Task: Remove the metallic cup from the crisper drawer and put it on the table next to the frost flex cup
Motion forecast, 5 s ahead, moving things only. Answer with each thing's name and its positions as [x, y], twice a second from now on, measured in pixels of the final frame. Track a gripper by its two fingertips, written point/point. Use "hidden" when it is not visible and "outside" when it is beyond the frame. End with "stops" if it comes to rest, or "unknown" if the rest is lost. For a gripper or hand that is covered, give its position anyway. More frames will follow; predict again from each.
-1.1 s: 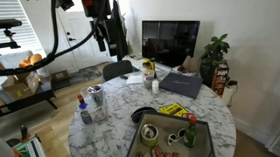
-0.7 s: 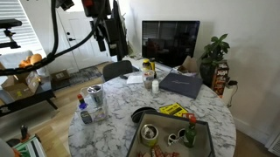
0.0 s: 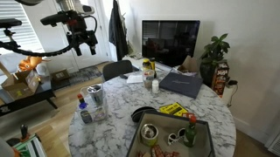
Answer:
metallic cup: [96, 95] [96, 95] [96, 95] [96, 95] [96, 95] [96, 95] [96, 95] [96, 95] [95, 92] [93, 80] [101, 72]
gripper: [95, 55]/[82, 56] [94, 59]/[81, 60] [90, 84]/[80, 80] [92, 81]/[84, 76] [93, 92]/[88, 85] [94, 94]/[89, 86] [98, 95]/[95, 88] [98, 94]/[97, 93] [97, 91]/[96, 90] [91, 82]/[90, 82] [103, 68]/[102, 67]

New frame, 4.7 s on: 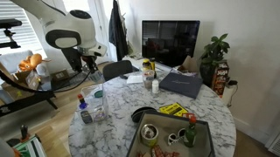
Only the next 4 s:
metallic cup: [94, 73] [107, 72] [110, 74] [112, 75] [118, 76] [127, 77] [129, 78] [131, 79] [132, 80]
gripper: [93, 73]/[93, 73] [107, 72]/[106, 71] [119, 76]/[118, 75] [112, 73]/[112, 73] [117, 74]/[117, 74] [126, 76]/[126, 76] [130, 75]/[130, 74] [130, 77]/[131, 77] [130, 77]/[131, 74]

